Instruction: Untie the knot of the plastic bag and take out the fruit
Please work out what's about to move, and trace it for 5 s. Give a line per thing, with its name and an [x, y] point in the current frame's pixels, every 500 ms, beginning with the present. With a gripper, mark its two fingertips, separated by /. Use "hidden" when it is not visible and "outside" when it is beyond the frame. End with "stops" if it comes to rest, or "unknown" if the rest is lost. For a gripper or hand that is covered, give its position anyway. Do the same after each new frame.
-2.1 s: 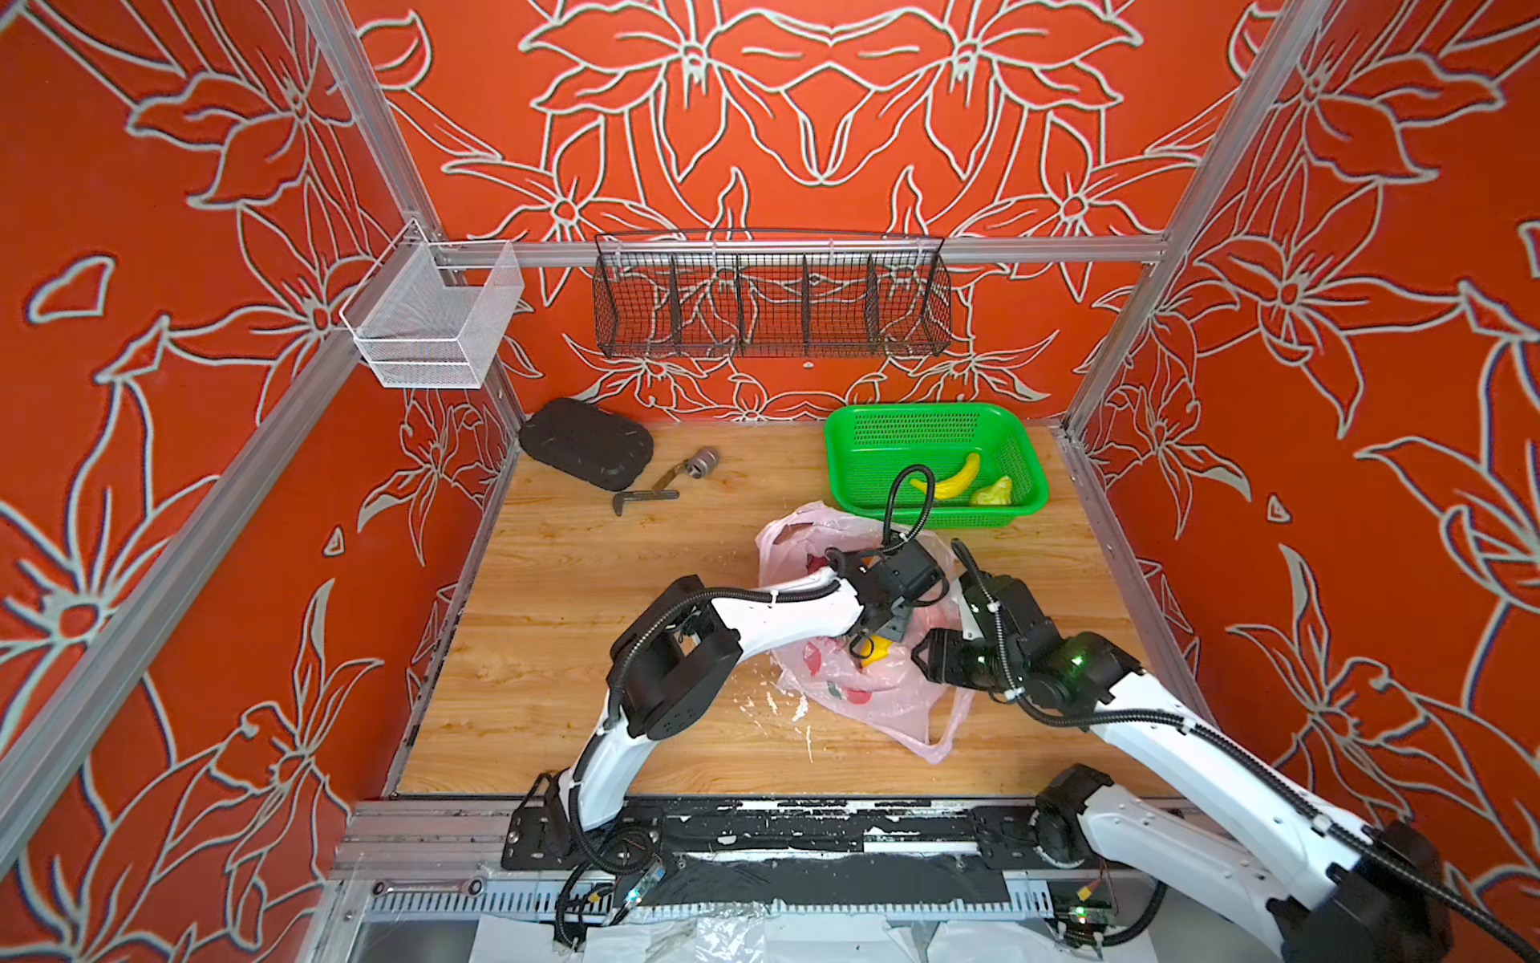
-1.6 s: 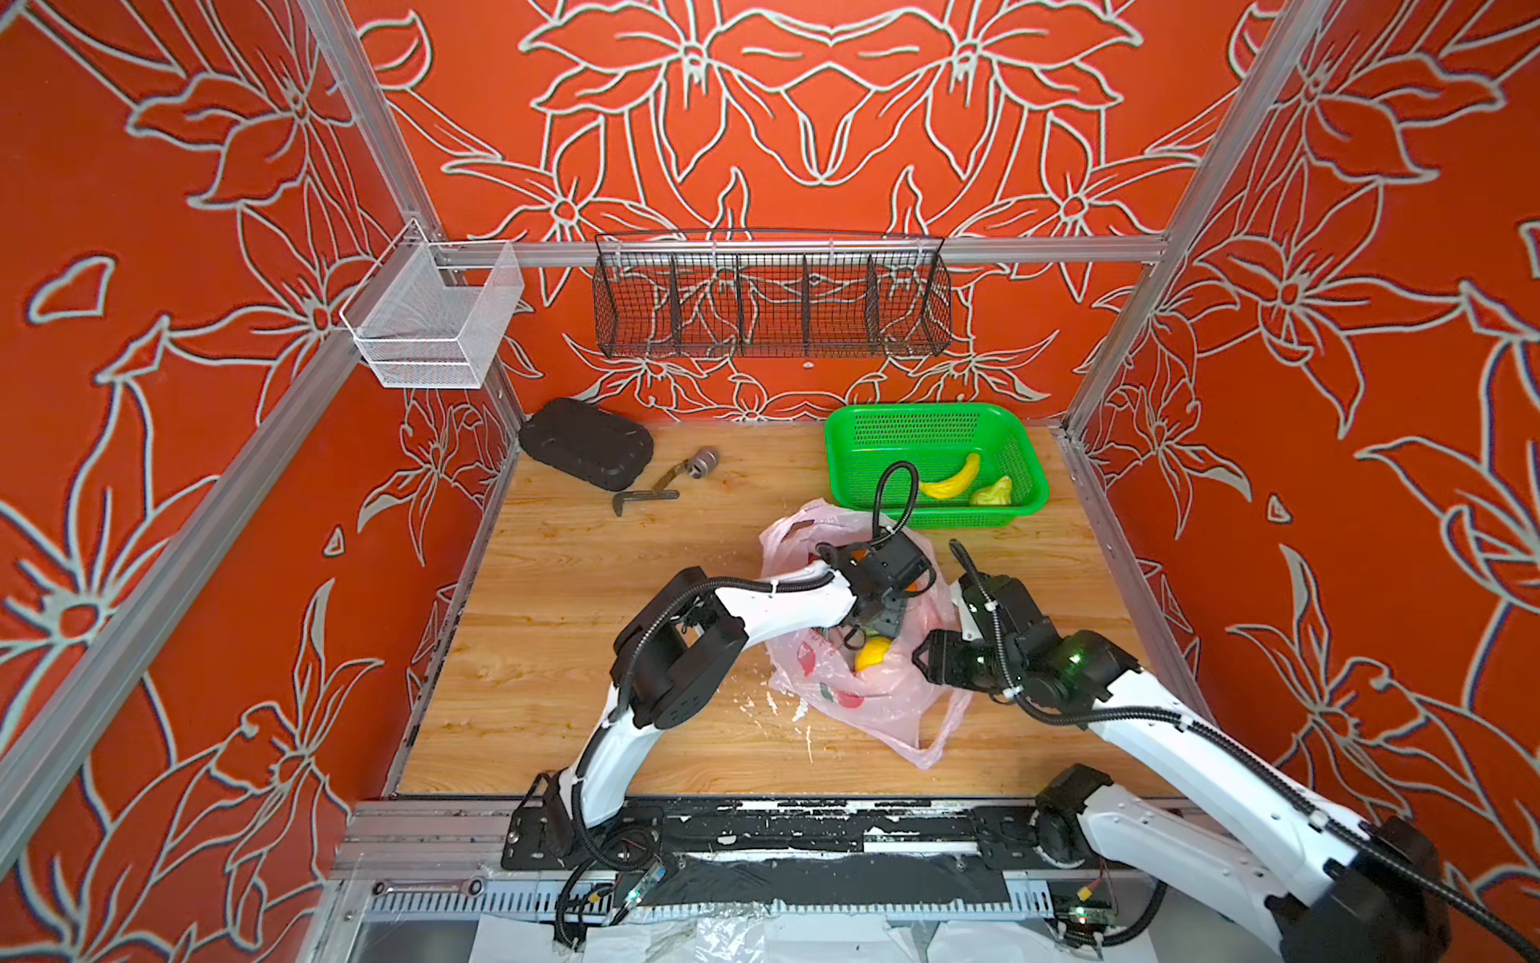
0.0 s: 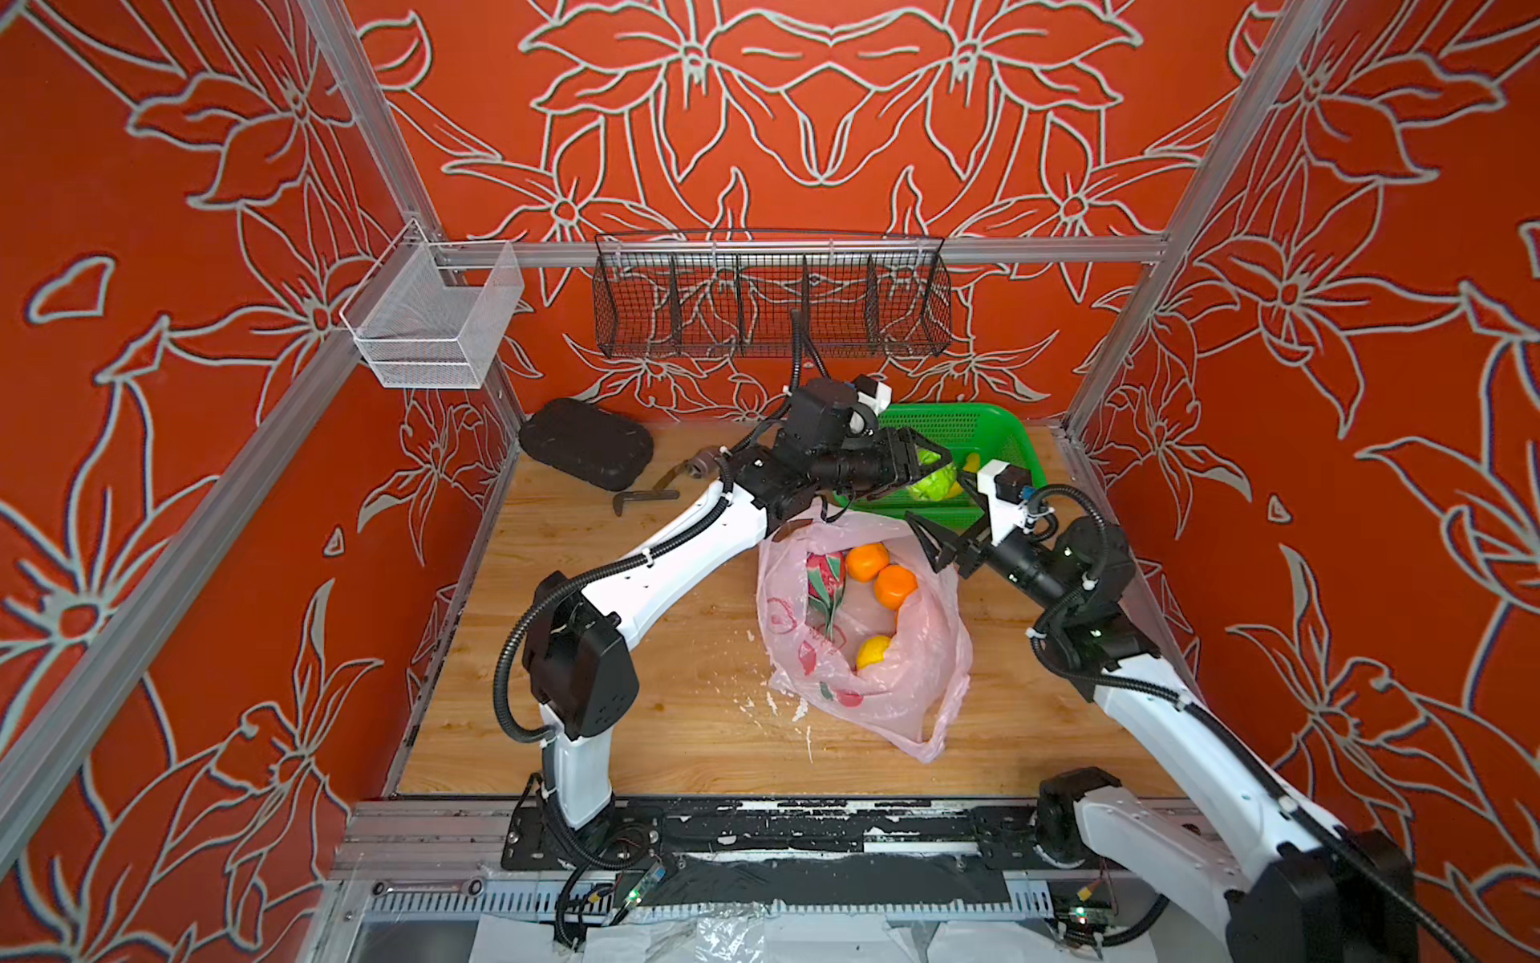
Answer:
round green fruit: [934, 474] [943, 472] [943, 469] [965, 407] [956, 420] [935, 436] [921, 446] stops
left gripper: [950, 455]/[934, 479] [965, 453]/[946, 484] [967, 450]/[938, 498] [905, 464]/[880, 510] [872, 488]/[848, 538] [860, 502]/[838, 549] [857, 509]/[835, 555] [867, 532]/[844, 574] [880, 581]/[861, 619] [876, 607]/[857, 644] [894, 628]/[869, 658]
right gripper: [905, 515]/[958, 474] [912, 486]/[953, 453] [917, 484]/[955, 455] [939, 416]/[977, 397] [934, 419]/[964, 406] [916, 432]/[943, 419] [904, 440]/[933, 425] [928, 444]/[953, 423] [926, 541]/[949, 532] [894, 644]/[907, 664] [908, 659]/[916, 681]

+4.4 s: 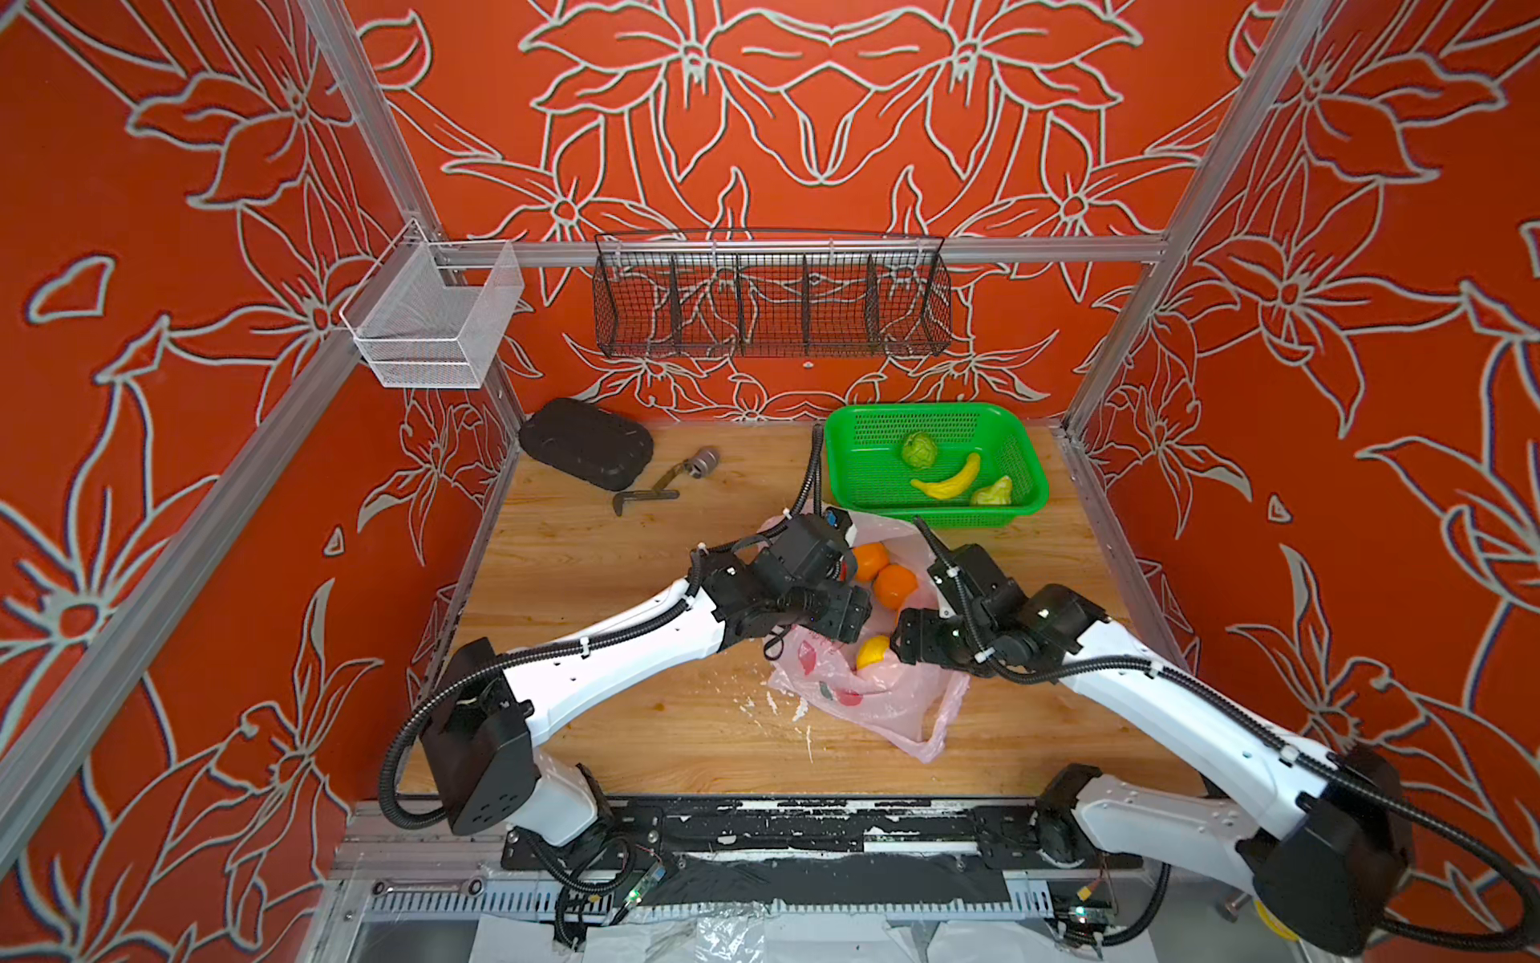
round yellow fruit: [873, 652] [879, 658] [885, 664] [895, 669] [888, 664] [890, 636] [902, 563] [905, 561] [906, 553] [933, 511] [962, 457]
left gripper: [871, 602]/[854, 640] [890, 622]/[866, 654] [908, 643]/[878, 668] [922, 657]/[885, 677] [910, 648]/[876, 667] [910, 614]/[883, 638] [914, 544]/[893, 571] [917, 539]/[895, 571] [920, 535]/[897, 564] [903, 517]/[874, 556] [881, 507]/[845, 554]
right gripper: [890, 640]/[905, 660] [904, 655]/[914, 676] [918, 670]/[923, 693] [926, 679]/[929, 703] [929, 674]/[931, 698] [919, 645]/[929, 677] [902, 631]/[953, 592] [878, 587]/[931, 559] [878, 573]/[928, 541] [903, 524]/[954, 500] [934, 462]/[977, 444]

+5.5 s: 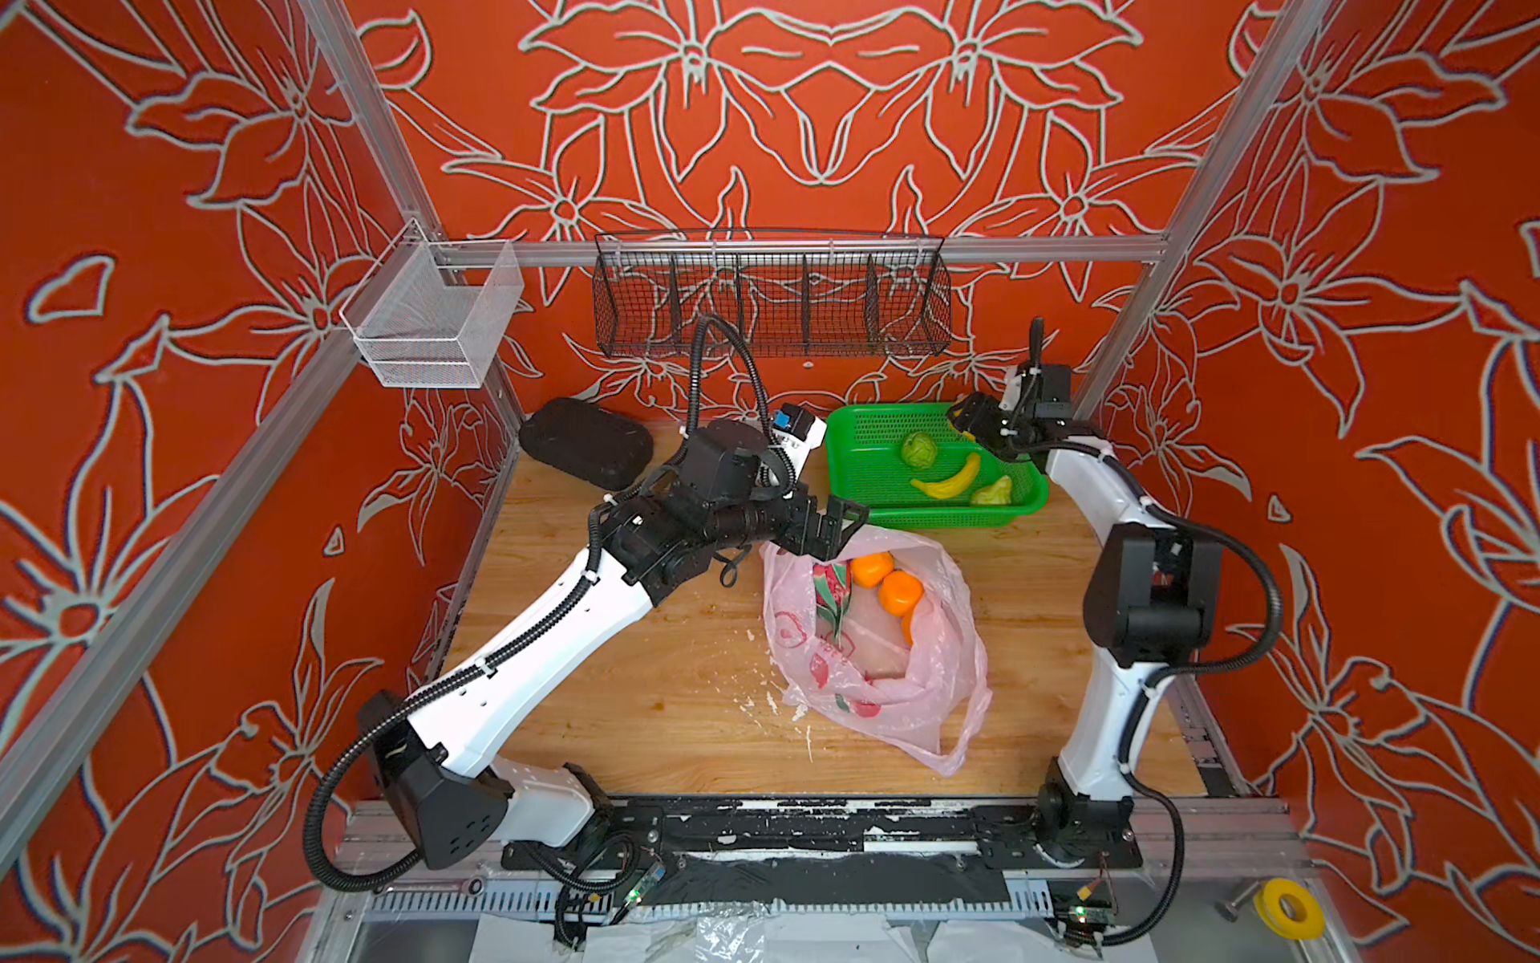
round yellow fruit: [975, 421] [960, 441] stops
orange: [900, 592] [900, 592] [900, 592] [900, 592] [900, 592] [902, 590] [913, 627] [920, 635] stops
left gripper: [869, 513]/[830, 559] [873, 513]/[845, 559] [888, 513]/[861, 556] [892, 546]/[870, 588] [901, 580]/[881, 616] [911, 602]/[881, 629] [925, 617]/[893, 637] [936, 623]/[902, 639] stops
right gripper: [950, 416]/[977, 397] [943, 431]/[972, 455] [948, 426]/[977, 469] [981, 453]/[1018, 457] [978, 538]/[1017, 515] [932, 621]/[958, 595] [956, 643]/[963, 615] [956, 644]/[964, 616] [950, 641]/[961, 615] [962, 640]/[974, 614] [965, 640]/[975, 614]

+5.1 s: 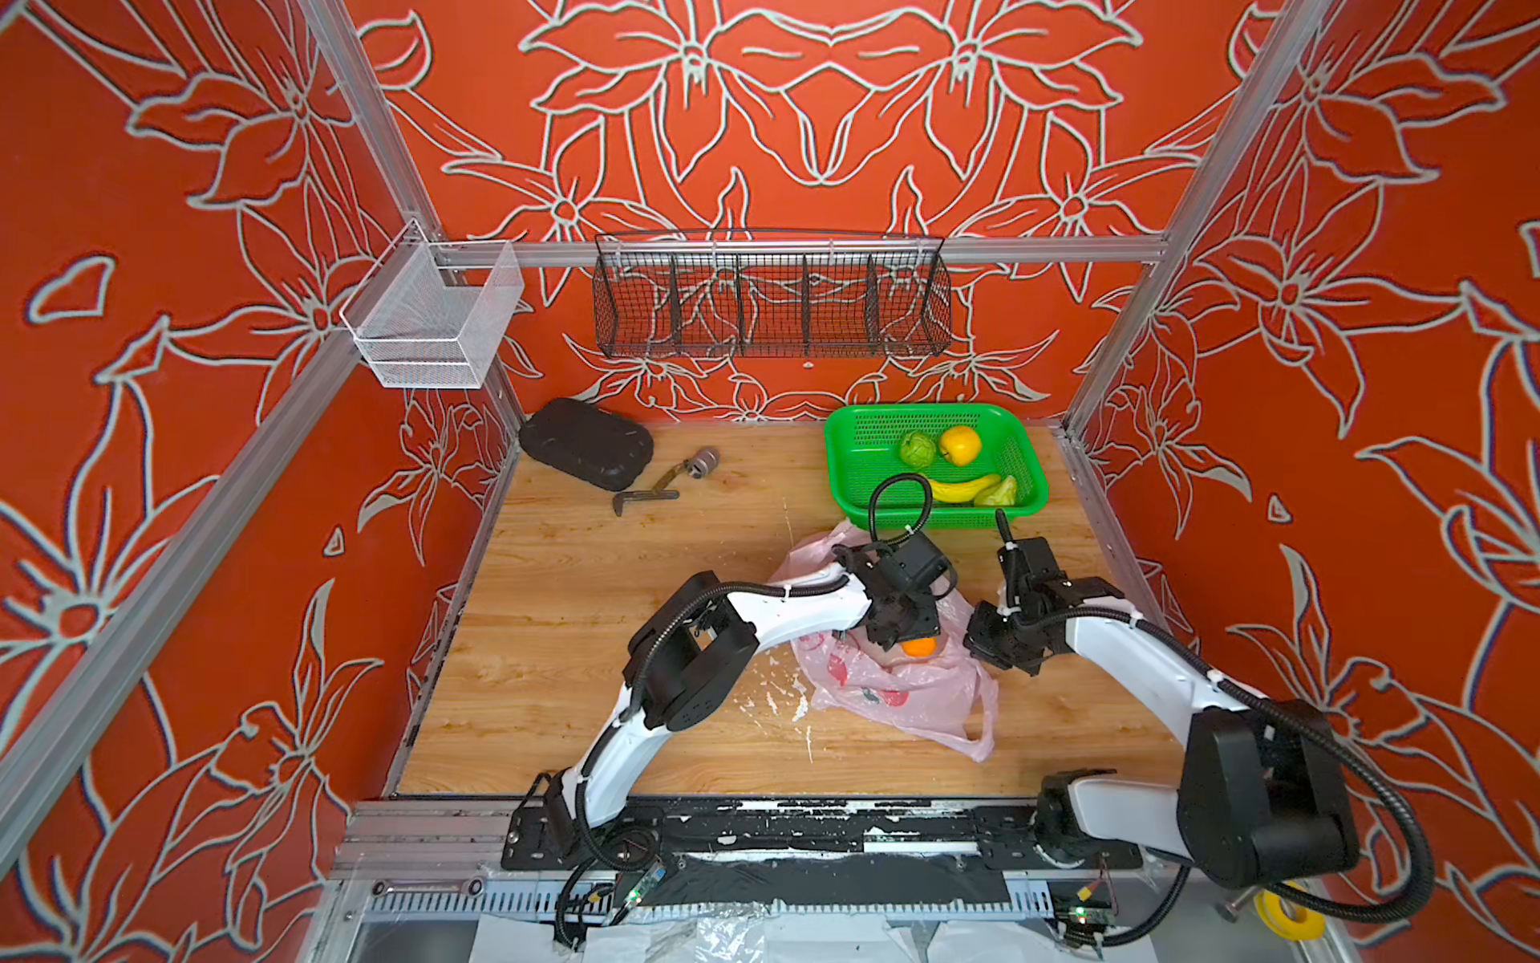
orange: [919, 638] [923, 617] [938, 522] [930, 451] [912, 431] [920, 426] [912, 397] [924, 427] [930, 421] [946, 419] [908, 446]
left gripper: [938, 628]/[900, 643] [939, 607]/[906, 625] [952, 510]/[923, 534] [939, 434]/[911, 466] [924, 415]/[897, 448] [931, 409]/[902, 443] [922, 380]/[893, 416] [932, 410]/[907, 445] [920, 403]/[895, 445] [854, 409]/[833, 457] [844, 492]/[810, 538]
right gripper: [965, 640]/[975, 614] [964, 622]/[984, 592] [984, 526]/[1016, 520] [948, 475]/[994, 455] [918, 462]/[961, 430] [903, 469]/[955, 428] [888, 431]/[946, 397] [898, 443]/[951, 401] [902, 432]/[955, 407] [910, 414]/[967, 419] [884, 440]/[923, 457]

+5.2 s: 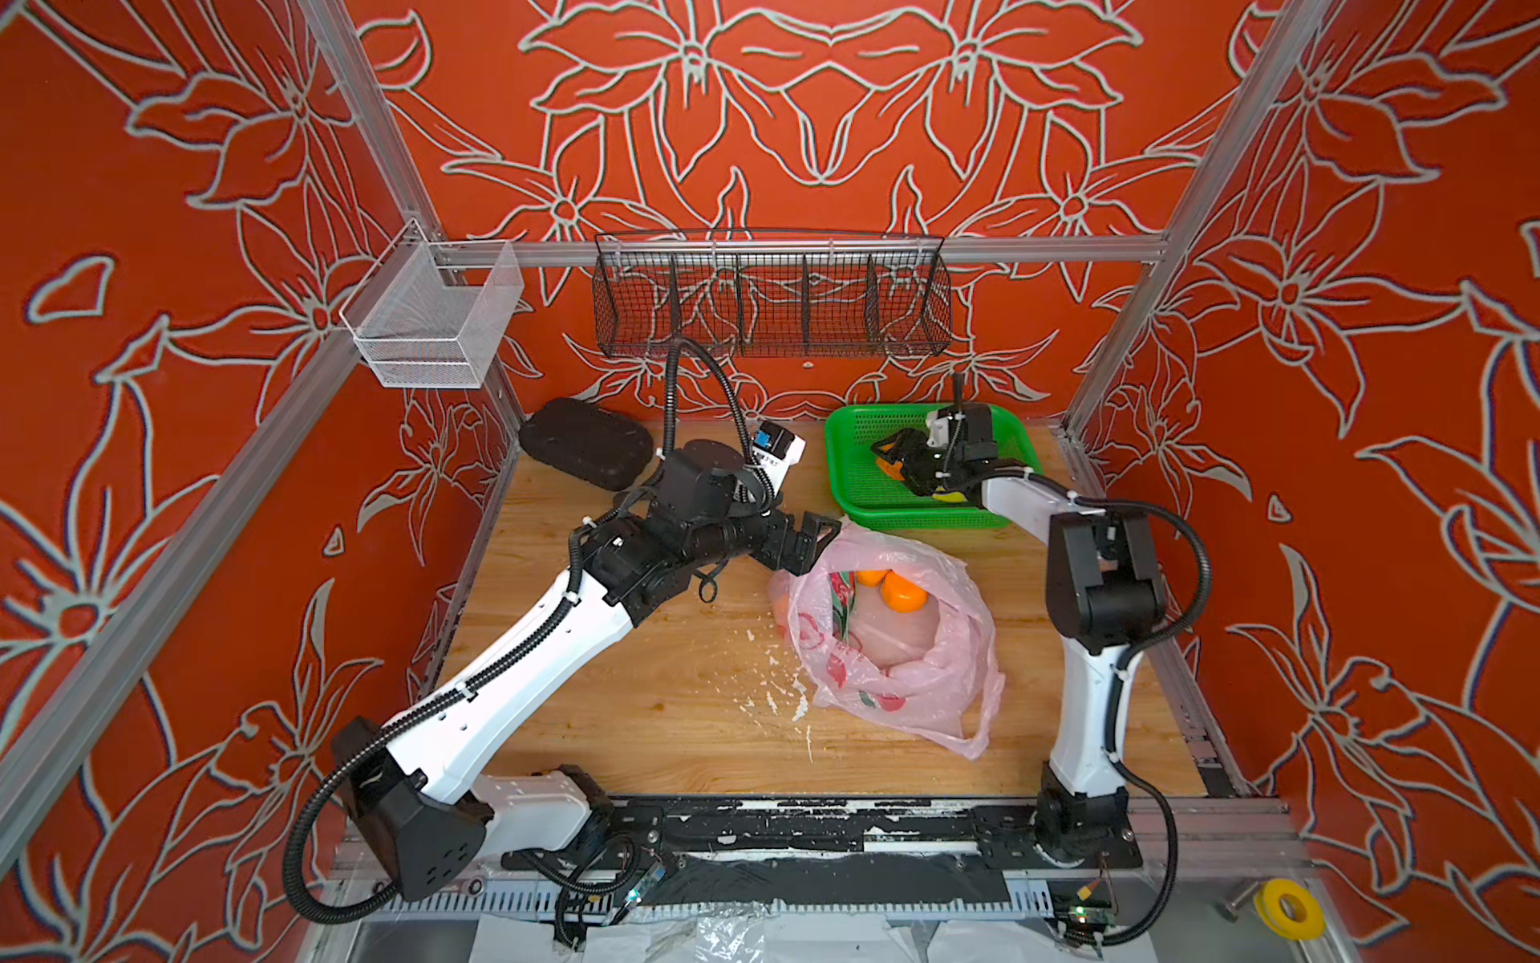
orange: [893, 457] [854, 465] [861, 453] stops
left gripper: [840, 525]/[801, 571] [823, 534]/[784, 578] [818, 527]/[780, 573] [856, 556]/[821, 599] [907, 607]/[885, 645] [936, 617]/[911, 647] [930, 602]/[894, 613] [944, 602]/[909, 611] [936, 606]/[901, 612] [936, 598]/[903, 608] [952, 555]/[923, 573]
right gripper: [873, 450]/[905, 472] [847, 445]/[869, 491] [859, 431]/[883, 494] [910, 469]/[940, 503] [967, 532]/[1003, 518] [991, 581]/[1022, 622] [989, 585]/[1020, 626] [988, 584]/[1018, 625] [982, 581]/[1011, 618] [987, 566]/[1015, 610] [990, 549]/[1025, 571]

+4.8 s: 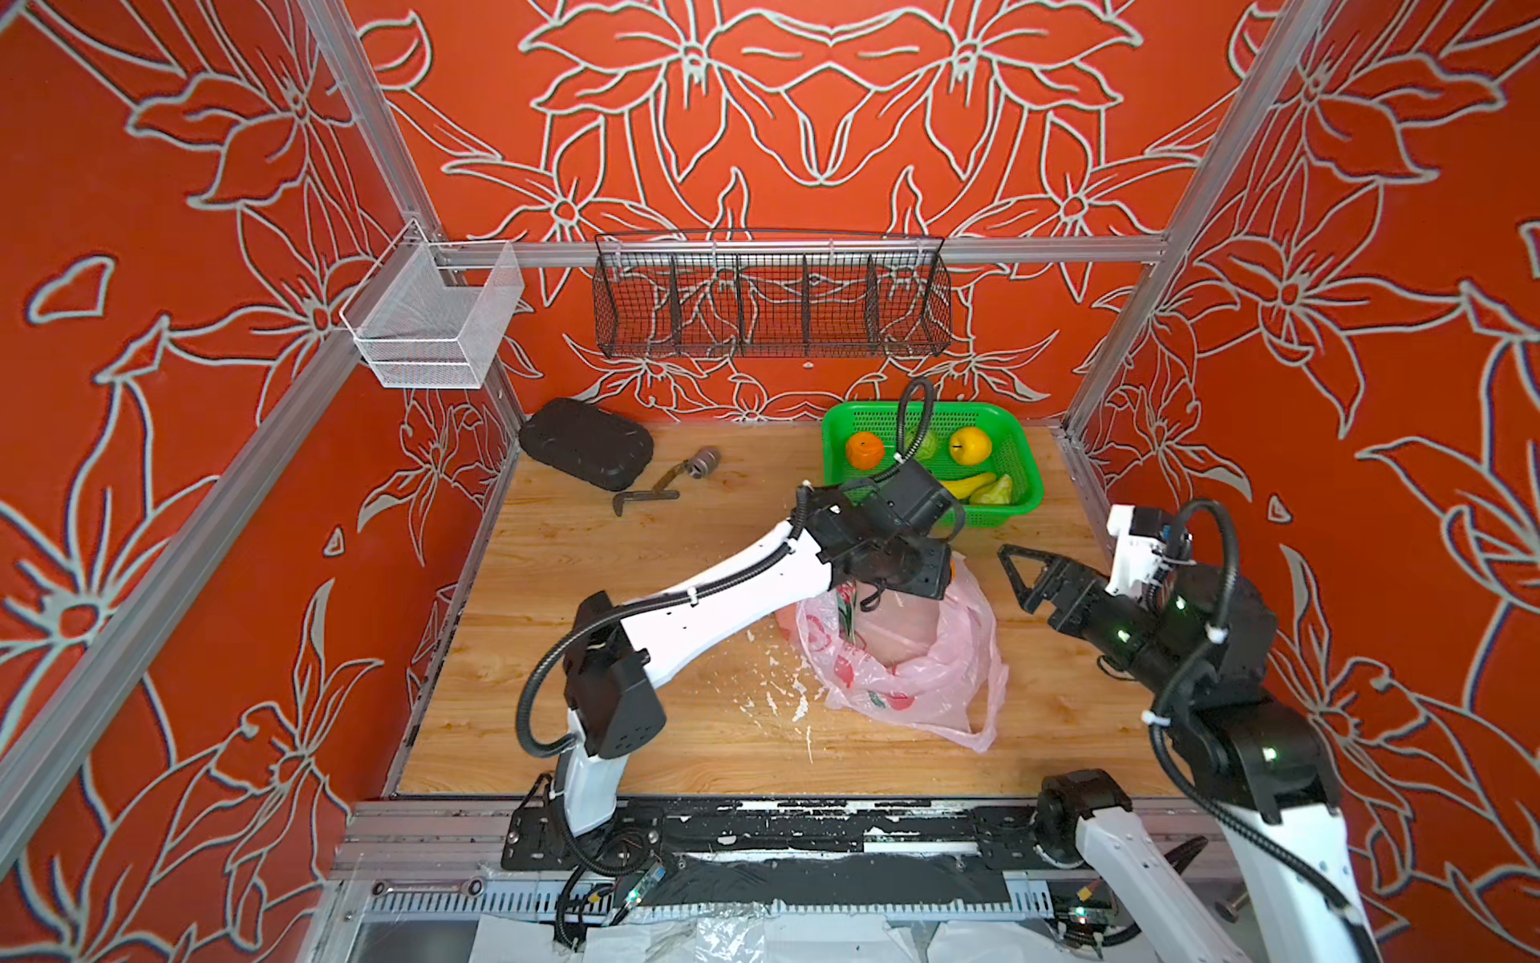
orange: hidden [936, 510] [955, 491] [963, 464] [958, 460] [953, 465] [958, 462] [958, 453] [924, 438] [883, 450] [869, 455]
left gripper: [948, 578]/[919, 595] [958, 520]/[929, 540] [979, 485]/[949, 510] [987, 456]/[956, 483] [982, 453]/[950, 479] [975, 460]/[946, 484] [979, 457]/[948, 481] [977, 445]/[948, 474] [840, 443]/[821, 489] [837, 472]/[818, 510] [833, 467]/[813, 508]
right gripper: [999, 549]/[1025, 604] [976, 549]/[1025, 520] [930, 537]/[994, 495] [919, 505]/[994, 457] [929, 510]/[996, 448] [922, 484]/[967, 421] [924, 484]/[972, 431] [929, 474]/[977, 429] [893, 438]/[946, 438] [859, 448]/[895, 460] [845, 453]/[881, 467]

